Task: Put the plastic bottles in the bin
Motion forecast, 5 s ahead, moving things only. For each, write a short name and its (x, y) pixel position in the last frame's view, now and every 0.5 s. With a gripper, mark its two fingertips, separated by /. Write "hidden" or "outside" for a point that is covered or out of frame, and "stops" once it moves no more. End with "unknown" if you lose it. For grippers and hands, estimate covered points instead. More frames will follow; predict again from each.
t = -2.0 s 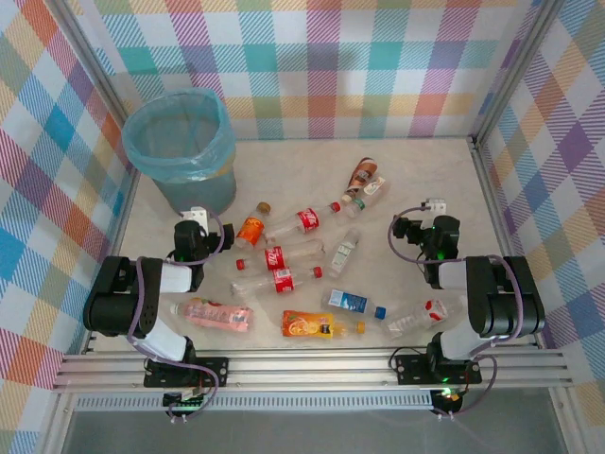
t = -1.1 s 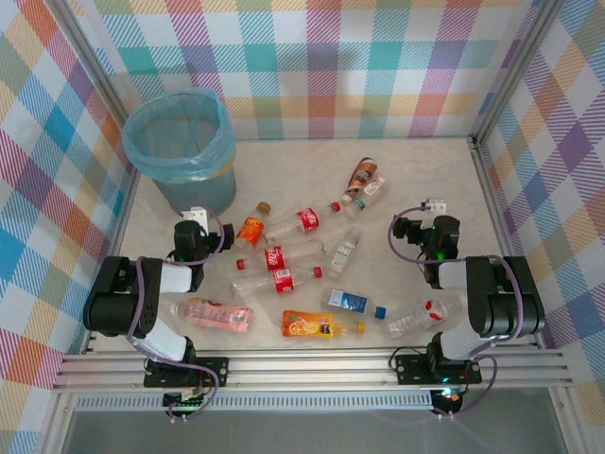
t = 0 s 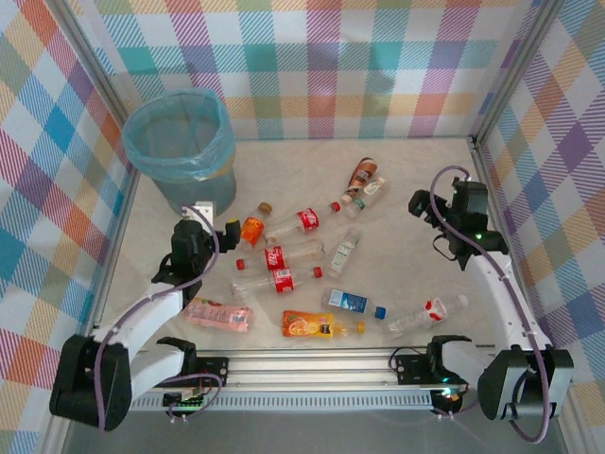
clear bottle with red-and-white label and white cap: (423, 316) (423, 316) (423, 316) (420, 310) (417, 302) (417, 294) (393, 249) (369, 203) (330, 225) (322, 225) (289, 191)
robot's left gripper: (201, 219)/(233, 220) (246, 226)/(273, 240) (275, 221)/(298, 243) (279, 224)/(302, 246) (274, 218)/(300, 238) (270, 210)/(299, 223) (294, 173)/(324, 181) (326, 148)/(347, 154) (329, 164)/(344, 167) (324, 168)/(333, 170) (288, 144)/(299, 146)
robot's right gripper: (418, 199)/(450, 214) (420, 255)/(446, 279) (411, 291)/(438, 318) (402, 297)/(428, 323) (398, 291)/(418, 313) (400, 289)/(415, 303) (399, 239)/(413, 248) (357, 212)/(364, 210) (324, 230)/(327, 224) (315, 233)/(320, 223) (310, 212)/(323, 194)

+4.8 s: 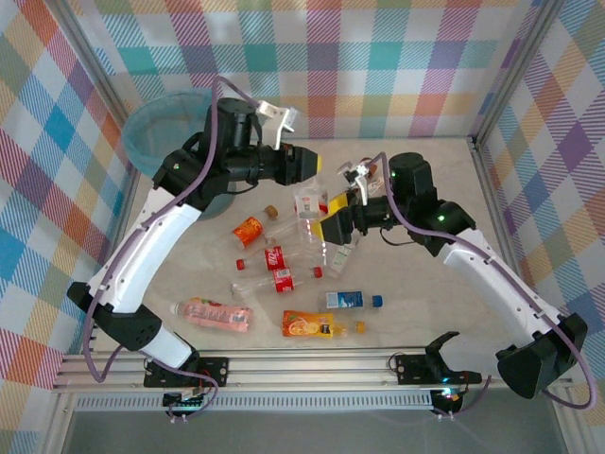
clear bottle with red-and-white label and white cap: (310, 214) (257, 157) (214, 129) (181, 109) (187, 125) (192, 141) (192, 151) (191, 159) hidden (190, 164) (190, 164)
robot's left gripper: (310, 159)/(319, 161) (234, 103)/(245, 102) (150, 52)/(162, 48) (133, 59)/(145, 54) (162, 88)/(172, 84) (177, 117)/(186, 113) (175, 123)/(194, 117) (162, 104)/(183, 97) (172, 101)/(197, 99) (216, 169)/(240, 179) (222, 229)/(243, 230)
robot's right gripper: (312, 227)/(322, 211) (301, 176)/(318, 160) (240, 136)/(258, 123) (218, 154)/(236, 142) (216, 161)/(234, 148) (218, 167)/(237, 155) (219, 168)/(238, 155) (224, 168)/(244, 156) (254, 182)/(279, 172) (305, 288)/(317, 268) (319, 340)/(321, 313)

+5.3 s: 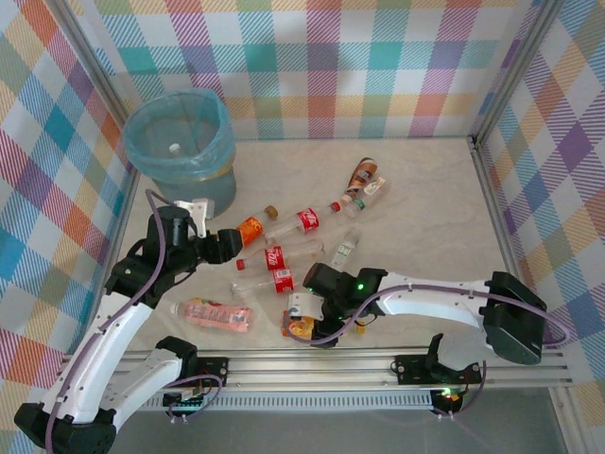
orange juice bottle with yellow cap: (320, 324) (318, 331) (316, 328) (307, 309) (300, 246) (291, 240) (284, 232) (264, 191) (224, 124) (175, 90) (171, 98)
robot's left gripper: (218, 236)/(239, 236) (214, 246)/(236, 244) (211, 246)/(234, 244) (213, 225)/(238, 224) (237, 202)/(258, 205) (259, 214)/(278, 216) (266, 216)/(278, 218) (236, 174)/(254, 174) (195, 90)/(217, 85) (140, 69)/(160, 58) (145, 91)/(163, 82)
robot's right gripper: (313, 340)/(314, 314) (306, 344)/(305, 317) (304, 339)/(303, 319) (290, 313)/(292, 292) (285, 247)/(293, 231) (274, 240)/(282, 224) (273, 241)/(281, 223) (257, 215)/(276, 185) (220, 159)/(244, 130) (211, 150)/(234, 129) (208, 158)/(228, 143)

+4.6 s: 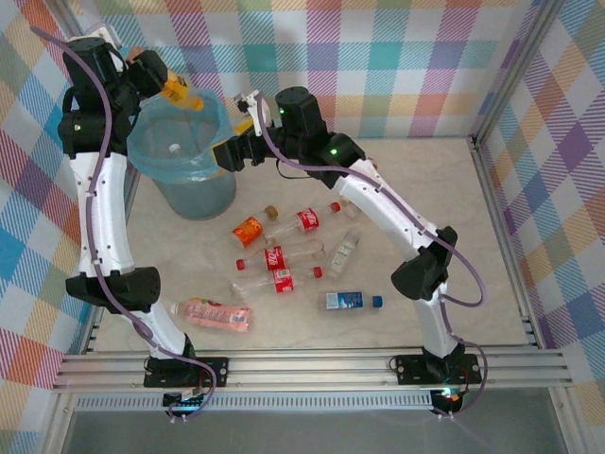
orange juice bottle with yellow cap: (163, 80) (175, 104) (187, 128) (199, 151) stops
pink bottle with white cap: (215, 314) (215, 314) (215, 314) (215, 314) (215, 314) (215, 314) (215, 314) (214, 314) (209, 312) (205, 311) (212, 285)
robot's left gripper: (133, 72)/(153, 61) (153, 101)/(171, 93) (177, 137)/(198, 126) (174, 133)/(197, 121) (159, 110)/(189, 101) (195, 177)/(226, 176) (195, 242)/(223, 238) (164, 247)/(198, 236) (138, 250)/(174, 235) (138, 251)/(174, 237) (120, 209)/(158, 196)
robot's right gripper: (212, 151)/(234, 133) (208, 160)/(227, 146) (208, 165)/(228, 152) (210, 168)/(229, 155) (231, 181)/(250, 166) (271, 250)/(279, 224) (254, 314)/(252, 284) (221, 332)/(221, 302) (214, 333)/(217, 305) (215, 329)/(217, 309) (202, 301)/(208, 282)

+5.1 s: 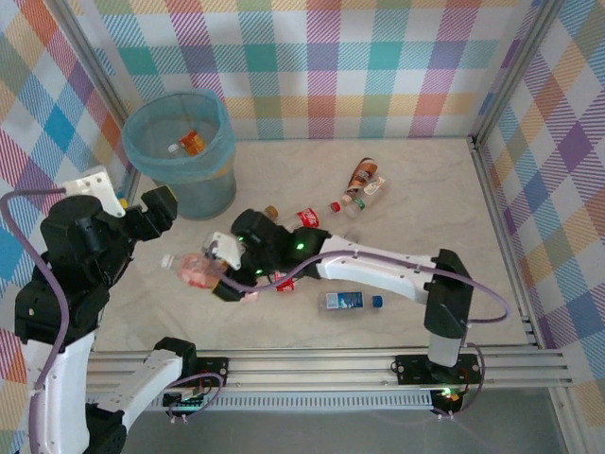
pink bottle with white cap: (216, 276) (275, 233) (275, 226) (262, 217) (233, 160) (195, 111) (181, 115) (181, 136) (181, 156) (178, 165) (177, 168)
robot's left gripper: (129, 200)/(166, 188) (214, 194)/(237, 184) (230, 192)/(244, 185) (235, 189)/(240, 186) (192, 121)/(200, 117) (153, 73)/(162, 68) (105, 79)/(113, 74) (132, 117)/(141, 114) (157, 139)/(166, 137) (155, 146)/(176, 142) (149, 132)/(171, 128)
robot's right gripper: (215, 289)/(222, 271) (269, 245)/(279, 231) (266, 239)/(276, 224) (262, 244)/(276, 223) (228, 188)/(253, 158) (200, 148)/(228, 124) (198, 161)/(224, 141) (201, 174)/(226, 156) (210, 189)/(235, 169) (211, 188)/(235, 168) (214, 185)/(238, 163)

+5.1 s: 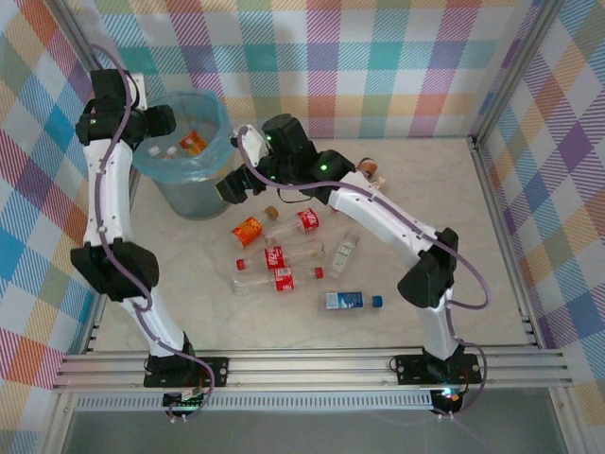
clear cola bottle with red cap: (276, 280) (276, 280) (276, 280) (276, 280) (276, 284) (275, 288) (274, 287) (275, 275) (280, 234) stops
robot's left gripper: (145, 123)/(168, 119) (180, 148)/(208, 148) (210, 211)/(235, 215) (211, 239)/(235, 242) (207, 246)/(231, 247) (202, 248)/(228, 248) (200, 248)/(225, 248) (197, 230)/(228, 227) (228, 201)/(252, 197) (246, 203)/(262, 198) (247, 207)/(260, 202)
robot's right gripper: (219, 186)/(242, 164) (262, 234)/(274, 206) (283, 276)/(286, 246) (284, 293)/(286, 262) (283, 302)/(284, 271) (284, 303)/(284, 280) (284, 300)/(284, 283) (284, 289)/(285, 272) (285, 250)/(289, 234) (280, 246)/(284, 229) (280, 248)/(284, 231)

